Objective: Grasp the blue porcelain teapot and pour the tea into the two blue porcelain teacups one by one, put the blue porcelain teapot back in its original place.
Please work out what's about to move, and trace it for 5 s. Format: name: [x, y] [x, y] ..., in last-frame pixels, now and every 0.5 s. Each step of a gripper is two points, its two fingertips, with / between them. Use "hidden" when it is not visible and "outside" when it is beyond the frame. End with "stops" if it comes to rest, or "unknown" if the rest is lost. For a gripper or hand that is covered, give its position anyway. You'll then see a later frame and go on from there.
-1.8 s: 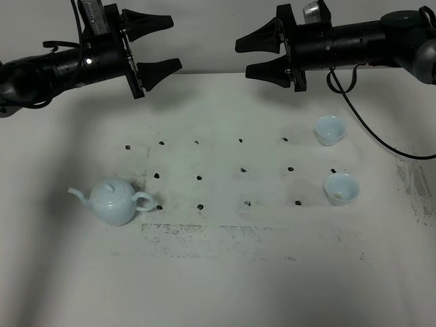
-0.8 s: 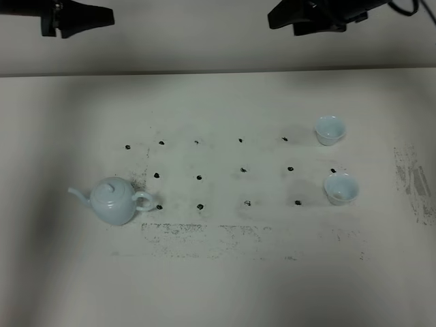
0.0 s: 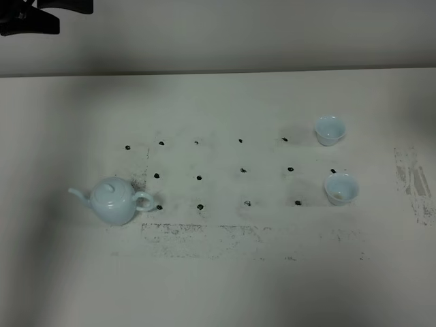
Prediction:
left gripper: [92, 7]/[59, 27] [93, 21]/[59, 39] [99, 37]/[65, 55] [99, 39]/[65, 56] [99, 40]/[65, 57] [99, 40]/[65, 57] [99, 40]/[65, 57] [99, 40]/[65, 56] [99, 40]/[65, 56] [108, 50]/[72, 62] [137, 85]/[105, 90]

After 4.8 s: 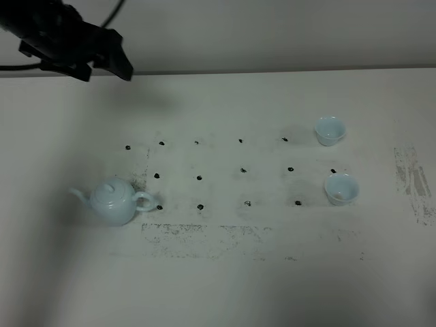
left gripper: [129, 76]/[89, 77] [154, 105]/[140, 116] [178, 134]/[192, 155] [195, 161]/[231, 190] [182, 178]/[219, 206] [167, 189]/[205, 214] [159, 199]/[198, 224] [158, 209]/[199, 234] [162, 211]/[202, 237] [153, 212]/[191, 239] [154, 221]/[188, 245]

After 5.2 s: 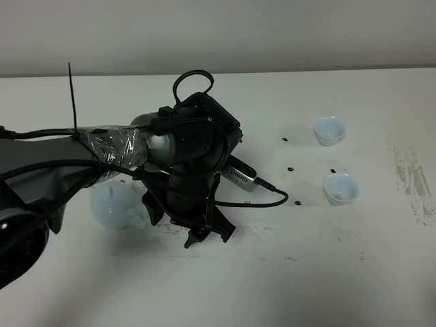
pale blue porcelain teapot: [114, 204] [114, 206] [113, 207] [113, 208] [112, 208] [110, 210] [109, 211] stops
left gripper: [154, 224]/[187, 247] [147, 218]/[175, 239] [141, 217]/[166, 236] [134, 220]/[159, 238] [122, 225]/[147, 245] [98, 236]/[128, 261] [83, 241]/[119, 271] [79, 239]/[112, 267] [75, 237]/[105, 263] [79, 233]/[107, 259] [79, 231]/[107, 255]

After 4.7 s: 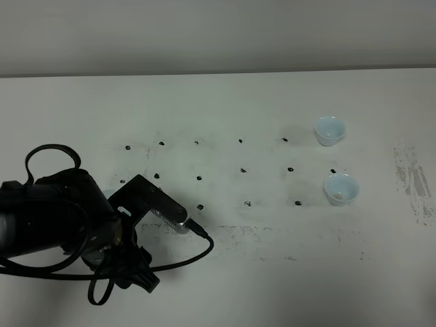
left gripper: [82, 232]/[110, 257] [77, 230]/[105, 254] [73, 228]/[100, 251] [65, 228]/[92, 251] [40, 236]/[66, 260] [15, 245]/[41, 269] [28, 237]/[52, 259] [42, 228]/[65, 248] [57, 219]/[78, 238] [63, 218]/[83, 237] [68, 218]/[87, 236]

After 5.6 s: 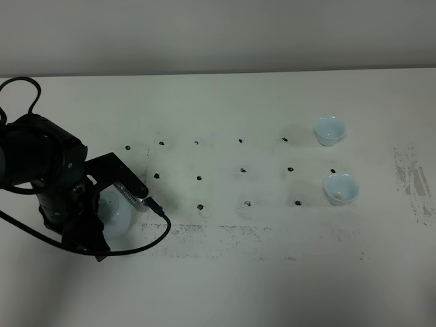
pale blue porcelain teapot: [108, 213] [108, 213] [108, 213] [108, 213] [108, 213] [108, 213] [108, 213] [109, 212] [110, 211] [111, 209] [114, 204]
left gripper: [74, 218]/[92, 236] [75, 218]/[93, 236] [76, 219]/[92, 234] [77, 220]/[90, 232] [80, 222]/[89, 230] [81, 223]/[87, 229] [82, 223]/[87, 228] [82, 223]/[87, 228] [83, 223]/[88, 228] [84, 221]/[89, 226] [87, 216]/[92, 221]

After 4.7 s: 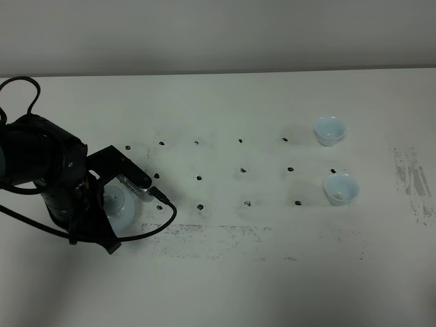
pale blue porcelain teapot: [112, 208] [115, 201] [121, 181] [151, 143] [189, 127] [225, 115] [252, 112] [273, 108] [281, 103] [288, 97] [290, 99]
left gripper: [85, 221]/[90, 225] [88, 212]/[93, 217] [94, 189]/[98, 194] [121, 134]/[122, 140] [162, 116]/[161, 122] [200, 102]/[199, 109] [227, 100]/[225, 106] [249, 96]/[248, 103] [258, 92]/[257, 98] [265, 87]/[264, 93] [268, 89]/[266, 95]

